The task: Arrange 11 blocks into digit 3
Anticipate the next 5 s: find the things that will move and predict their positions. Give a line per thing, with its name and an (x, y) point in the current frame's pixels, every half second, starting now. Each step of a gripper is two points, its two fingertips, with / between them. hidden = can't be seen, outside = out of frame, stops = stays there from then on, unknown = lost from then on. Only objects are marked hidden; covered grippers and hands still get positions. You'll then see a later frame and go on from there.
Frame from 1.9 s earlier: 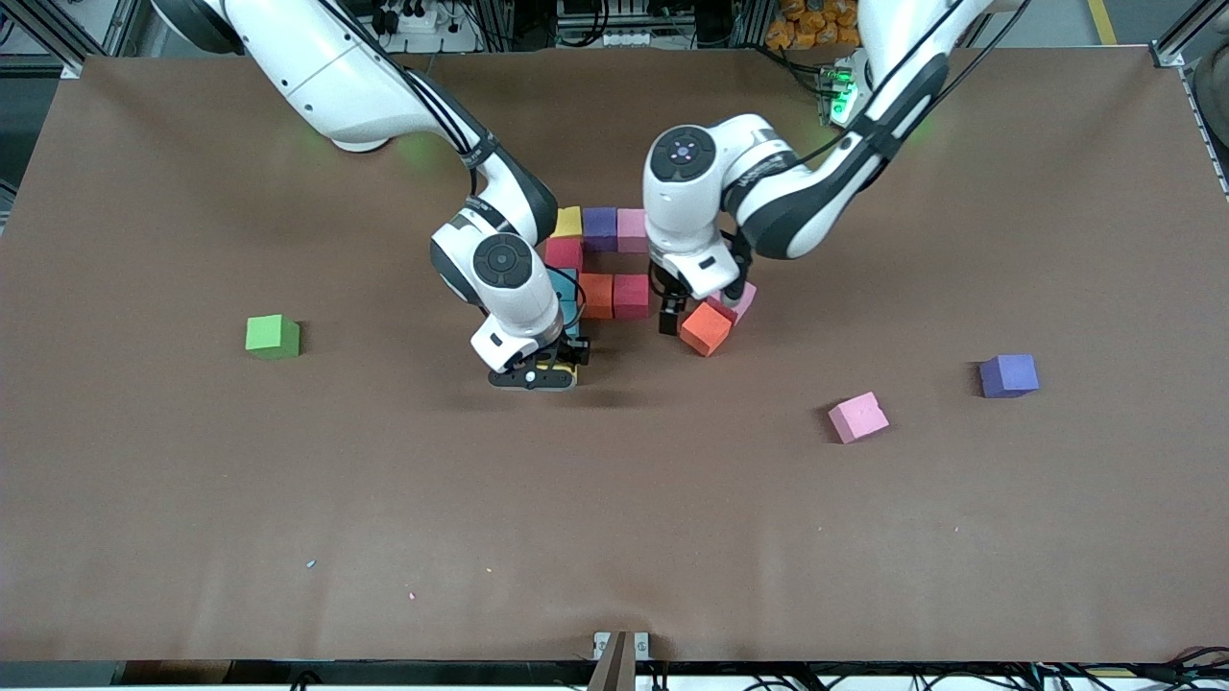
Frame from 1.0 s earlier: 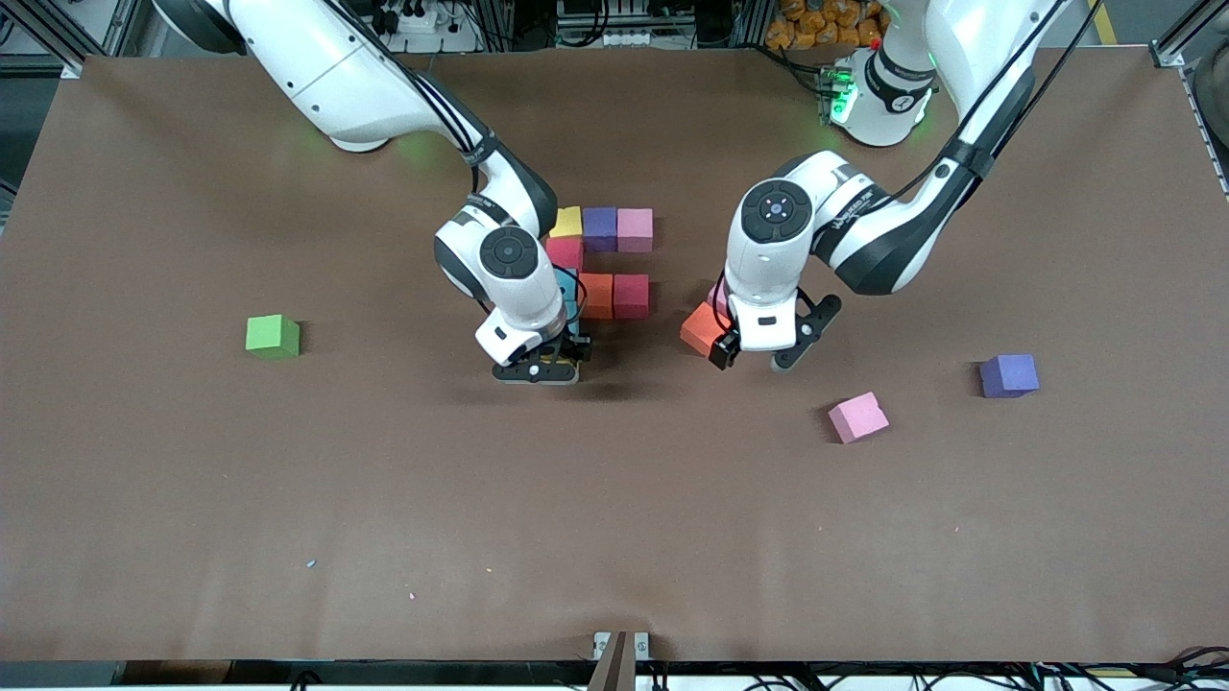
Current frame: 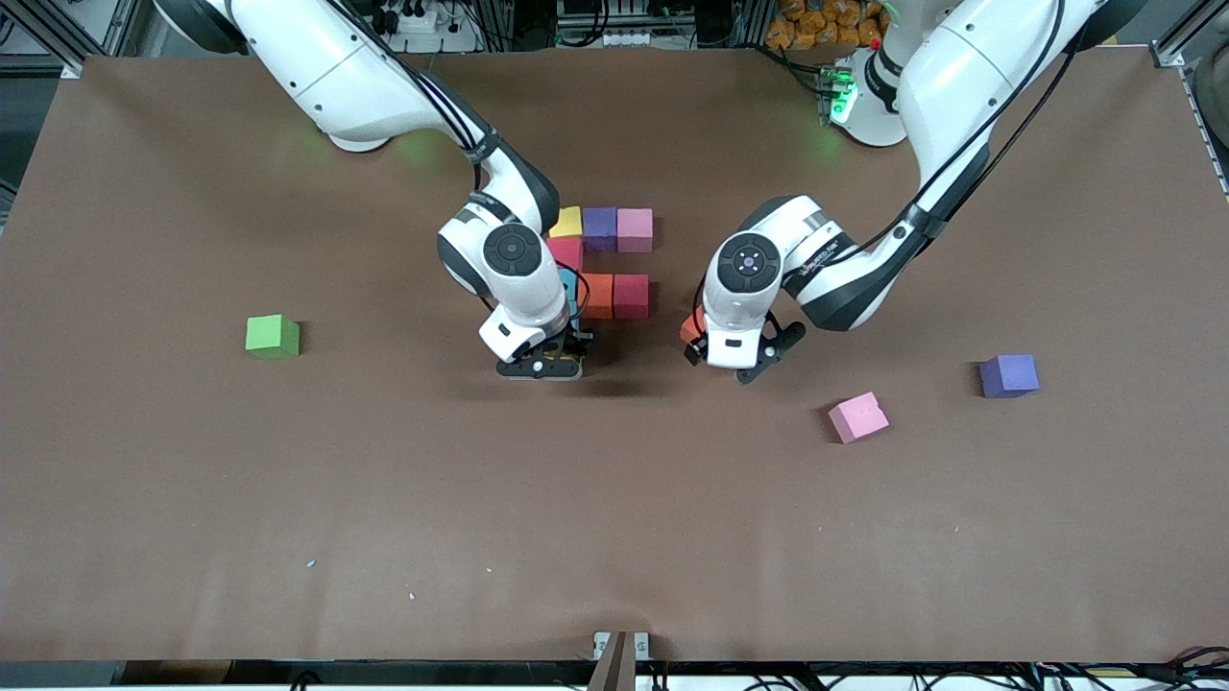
orange block: (705, 328) (705, 328) (705, 328) (705, 328) hidden hidden (705, 340) (697, 357) (679, 362) (649, 367) (628, 361)
robot's left gripper: (704, 356)/(742, 323) (701, 354)/(739, 323) (693, 353)/(732, 322) (689, 350)/(727, 320) (686, 347)/(724, 318) (691, 344)/(717, 323) (695, 348)/(717, 329) (689, 368)/(707, 345) (676, 376)/(685, 348) (646, 380)/(650, 351) (626, 376)/(625, 347)
robot's right gripper: (545, 361)/(576, 361) (545, 361)/(575, 361) (544, 359)/(575, 359) (545, 358)/(576, 358) (545, 358)/(577, 358) (536, 356)/(585, 356) (534, 357)/(584, 356) (512, 353)/(564, 350) (462, 350)/(518, 340) (347, 349)/(410, 340) (250, 340)/(321, 332)

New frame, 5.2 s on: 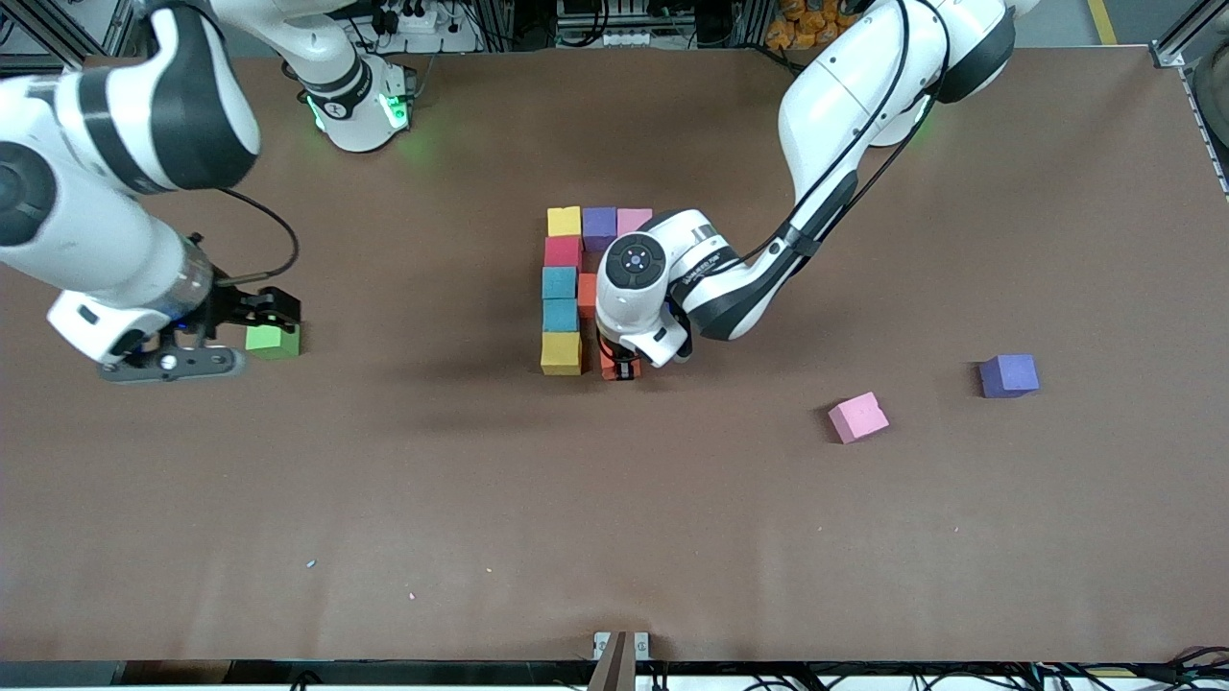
robot's left gripper: (620, 371)/(618, 343) (614, 368)/(612, 340) (608, 368)/(607, 341) (604, 369)/(603, 342) (601, 367)/(601, 340) (600, 368)/(599, 340) (597, 366)/(597, 339) (598, 366)/(598, 339) (595, 371)/(597, 336) (592, 382)/(595, 335) (602, 362)/(609, 312)
robot's right gripper: (218, 332)/(291, 326) (171, 294)/(243, 292) (108, 258)/(182, 256) (94, 250)/(169, 248) (84, 231)/(161, 232) (89, 231)/(164, 233) (93, 229)/(169, 230) (99, 226)/(177, 225) stops

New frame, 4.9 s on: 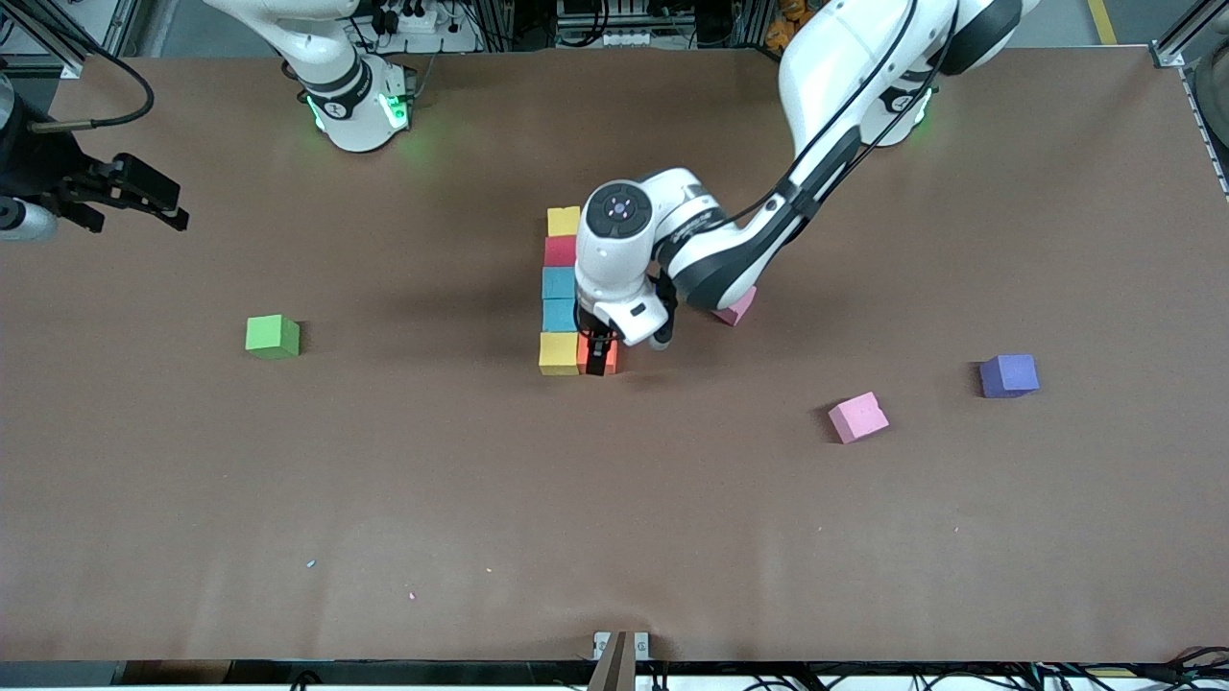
pink block: (730, 299) (730, 299) (730, 299) (730, 299) (730, 299) (730, 299) (730, 301) (724, 309) (716, 320) (697, 340) (673, 353)
robot's left gripper: (595, 369)/(601, 320) (655, 329)/(667, 280) (694, 316)/(712, 271) (712, 317)/(735, 275) (715, 314)/(740, 274) (716, 313)/(743, 275) (717, 311)/(743, 276) (720, 307)/(737, 284) (712, 324)/(727, 301) (687, 344)/(700, 319) (663, 360)/(669, 333)

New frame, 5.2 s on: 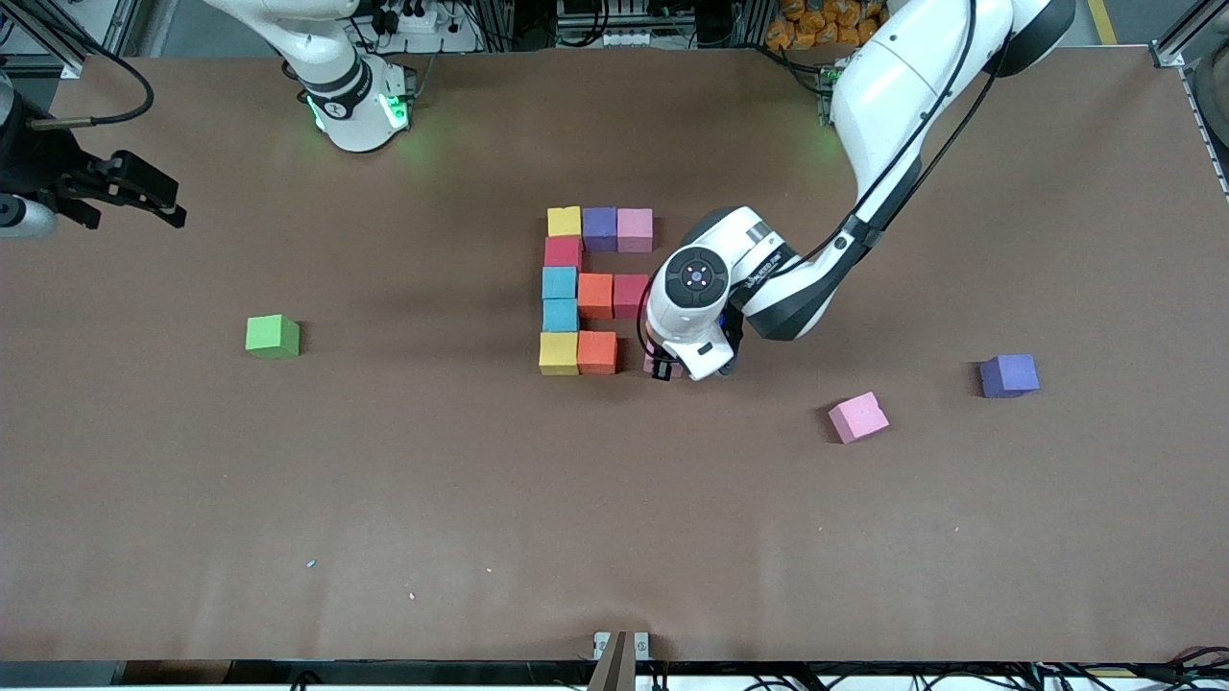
pink block: (664, 355) (658, 361) (651, 361) (646, 361) (640, 359) stops
robot's left gripper: (660, 364)/(664, 336) (653, 369)/(654, 341) (645, 371)/(645, 343) (641, 370)/(640, 343) (636, 370)/(636, 342) (632, 368)/(631, 341) (632, 369)/(631, 342) (631, 370)/(631, 342) (631, 376)/(631, 335) (627, 380)/(627, 331) (631, 362)/(638, 309)

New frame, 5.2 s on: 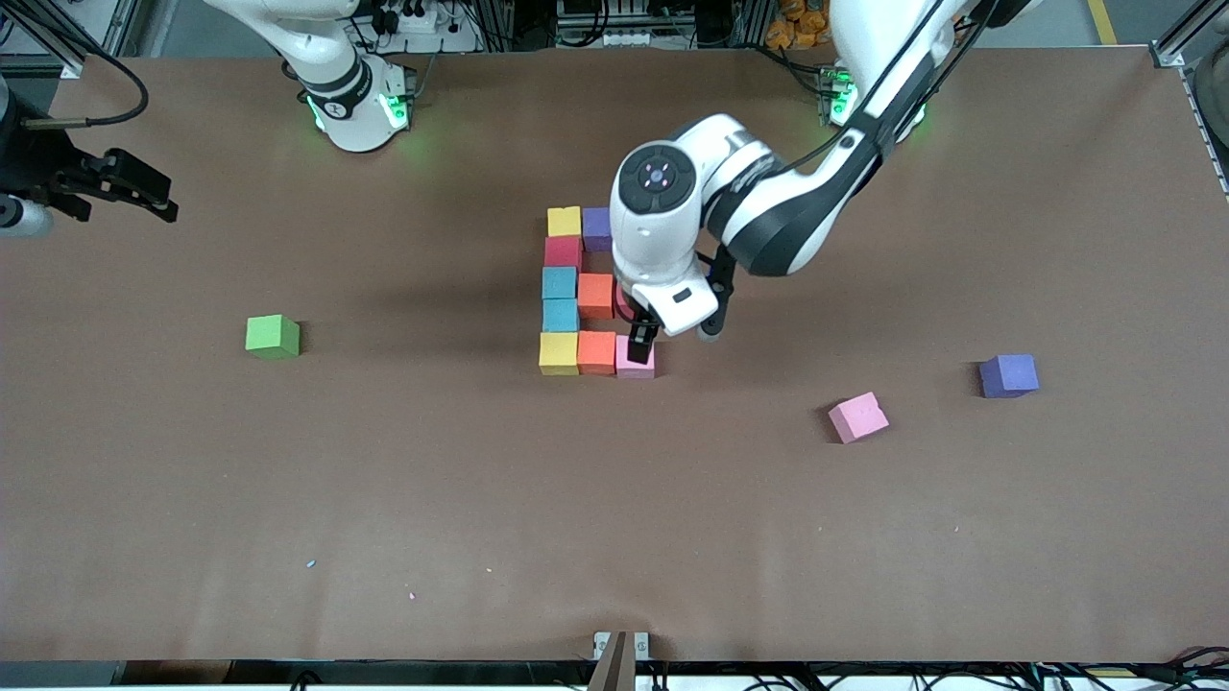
robot's left gripper: (643, 354)/(655, 299) (705, 347)/(732, 291) (745, 329)/(788, 278) (785, 327)/(838, 283) (881, 322)/(946, 287) (962, 286)/(1038, 265) (989, 250)/(1071, 237) (1010, 238)/(1093, 229) (1021, 205)/(1107, 197) stops
robot's right gripper: (92, 214)/(172, 214) (54, 213)/(135, 214) (52, 212)/(135, 213) (34, 211)/(120, 213) stops

